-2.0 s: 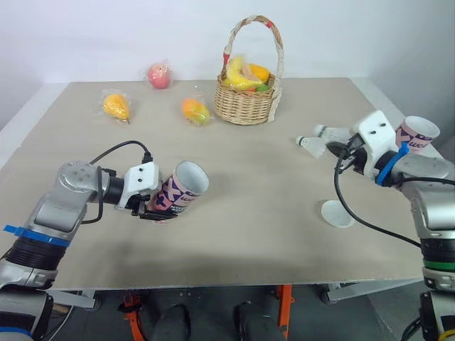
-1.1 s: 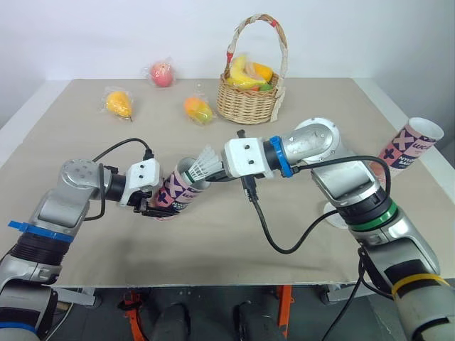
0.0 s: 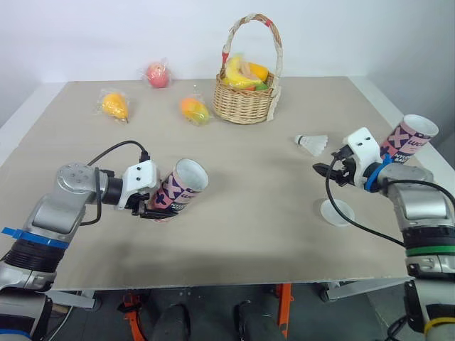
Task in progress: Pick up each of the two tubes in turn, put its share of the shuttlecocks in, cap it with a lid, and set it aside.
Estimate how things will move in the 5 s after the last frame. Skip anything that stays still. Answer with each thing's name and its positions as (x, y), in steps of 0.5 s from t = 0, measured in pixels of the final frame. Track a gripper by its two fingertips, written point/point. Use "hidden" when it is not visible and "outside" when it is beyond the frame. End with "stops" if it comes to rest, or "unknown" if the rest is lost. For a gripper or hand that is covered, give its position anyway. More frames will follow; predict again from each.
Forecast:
pink shuttlecock tube: (178, 192) (178, 192) (178, 192) (178, 192) (178, 192) (178, 192) (178, 192) (178, 192) (178, 192) (178, 192) (192, 190)
white shuttlecock: (312, 144) (312, 144) (311, 140) (291, 132) (233, 153) (202, 170) (193, 176) (190, 177) hidden (188, 179) (199, 177)
left gripper: (178, 214)/(174, 185) (179, 214)/(176, 185) (181, 214)/(176, 185) (181, 214)/(176, 185) (181, 214)/(177, 185) (182, 214)/(178, 185) (182, 214)/(178, 185) (181, 214)/(177, 185) (179, 214)/(175, 186) (180, 213)/(176, 185) (197, 212)/(192, 185)
right gripper: (312, 166)/(331, 154) (303, 154)/(318, 141) (300, 143)/(304, 137) (292, 141)/(296, 137) (247, 164)/(252, 157) (218, 181)/(216, 168) (220, 163)/(221, 152) (194, 178)/(193, 173) (181, 184)/(180, 179) (203, 172)/(202, 167) (245, 178)/(245, 169)

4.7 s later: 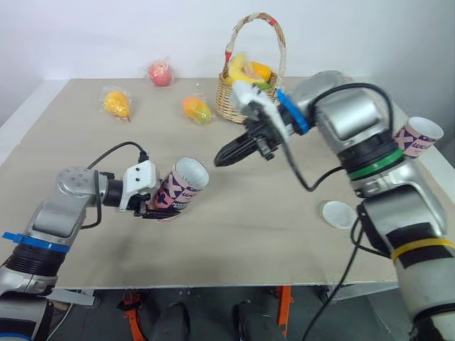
pink shuttlecock tube: (178, 192) (201, 189) (223, 187) (232, 190) (231, 197) stops
white shuttlecock: (188, 179) (206, 176) (224, 173) (232, 177) (231, 185) (231, 186) hidden hidden hidden hidden hidden
round white plastic lid: (338, 214) (338, 214) (338, 214) (326, 204) (305, 189) (256, 174) (237, 178) (234, 180) (234, 180) (233, 179) (231, 177)
left gripper: (181, 212)/(176, 185) (208, 211)/(202, 185) (235, 210)/(227, 186) (245, 214)/(237, 190) (243, 220)/(236, 196) (243, 222)/(236, 197) (243, 222)/(236, 197) (242, 222)/(236, 196) stops
right gripper: (215, 166)/(214, 161) (265, 186)/(266, 175) (316, 206)/(318, 189) (323, 202)/(325, 186) (301, 180)/(303, 173) (248, 160)/(248, 154) (229, 166)/(228, 161) (228, 169)/(226, 164) (232, 175)/(222, 156) (231, 178)/(216, 144) (227, 162)/(224, 150)

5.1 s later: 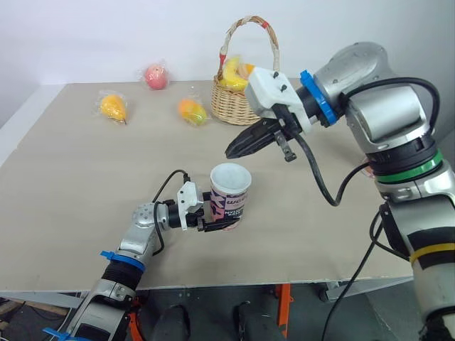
pink shuttlecock tube: (229, 197) (229, 197) (228, 197) (227, 197) (227, 197) (227, 197) (236, 190) (256, 173) (277, 155) (300, 146) (326, 150)
round white plastic lid: (230, 177) (230, 177) (229, 177) (228, 177) (228, 177) (229, 178) (238, 171) (262, 151) (286, 132) (311, 123) (339, 127)
left gripper: (240, 219)/(233, 194) (240, 219)/(233, 194) (239, 219)/(233, 194) (238, 219)/(232, 195) (222, 217)/(215, 192) (195, 215)/(187, 186) (185, 208)/(176, 177) (200, 195)/(191, 162) (215, 181)/(205, 147) (225, 172)/(214, 139) (228, 171)/(216, 140)
right gripper: (227, 158)/(225, 152) (226, 186)/(223, 181) (249, 183)/(244, 164) (271, 179)/(265, 147) (267, 190)/(262, 154) (244, 210)/(244, 176) (236, 213)/(240, 183) (249, 192)/(256, 167) (262, 171)/(273, 150) (279, 166)/(294, 149) (303, 183)/(320, 169)

